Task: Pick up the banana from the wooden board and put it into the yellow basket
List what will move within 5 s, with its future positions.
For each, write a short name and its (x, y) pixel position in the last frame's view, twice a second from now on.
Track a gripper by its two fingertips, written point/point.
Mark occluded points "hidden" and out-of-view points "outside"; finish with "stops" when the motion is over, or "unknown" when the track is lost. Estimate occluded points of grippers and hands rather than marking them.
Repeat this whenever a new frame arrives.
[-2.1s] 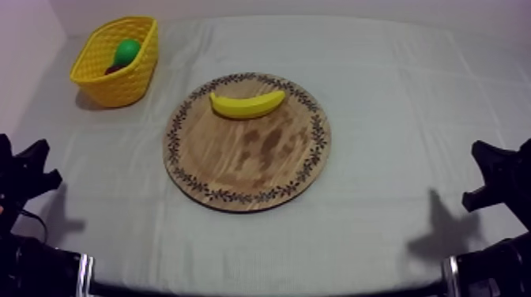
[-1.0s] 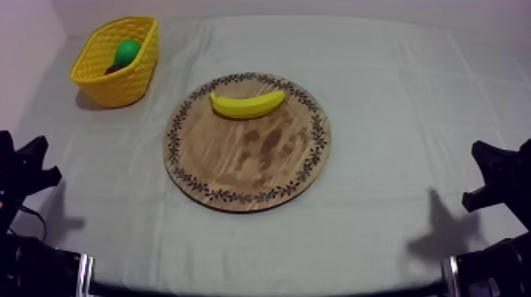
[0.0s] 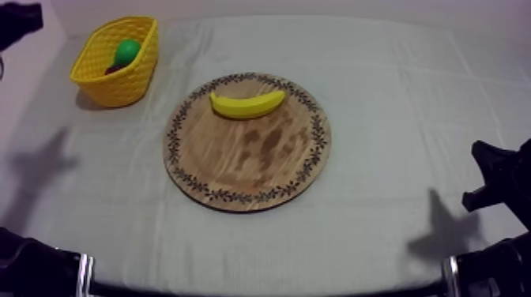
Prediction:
robot's left gripper: (37, 13)/(37, 13) outside outside outside (195, 24)/(195, 24) (215, 38)/(215, 38) (198, 34)/(206, 64) (194, 42)/(202, 80) (207, 74)/(213, 108) (222, 91)/(228, 122) (233, 96)/(239, 125)

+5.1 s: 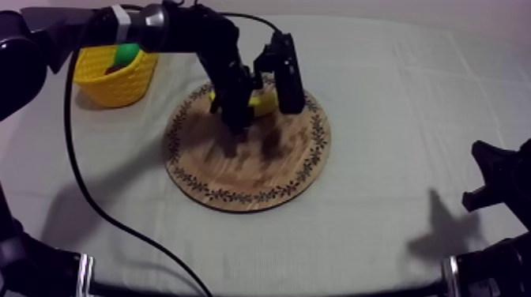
yellow banana: (247, 105) (247, 104) (246, 102) (241, 95) (213, 66) (131, 39) (86, 7) (88, 2) (97, 9) (104, 31) (106, 39)
robot's left gripper: (233, 96)/(240, 125) (237, 98)/(245, 124) (239, 101)/(243, 118) (236, 96)/(241, 112) (210, 64)/(218, 78) (121, 38)/(133, 48) outside/(89, 2) outside (92, 6)/(106, 7) (100, 26)/(114, 27) (101, 31)/(115, 32)

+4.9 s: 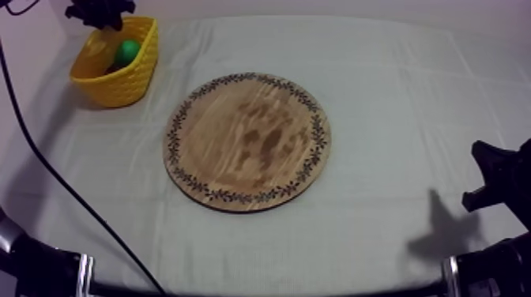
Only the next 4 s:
yellow banana: (105, 36) (110, 53) (119, 58) stops
robot's left gripper: (101, 30)/(115, 31) (94, 32)/(115, 33) (90, 27)/(111, 28) (77, 8)/(82, 8) (49, 15)/(49, 15) (15, 62)/(15, 62) (23, 129)/(23, 129) (36, 151)/(36, 151) (37, 150)/(37, 150)

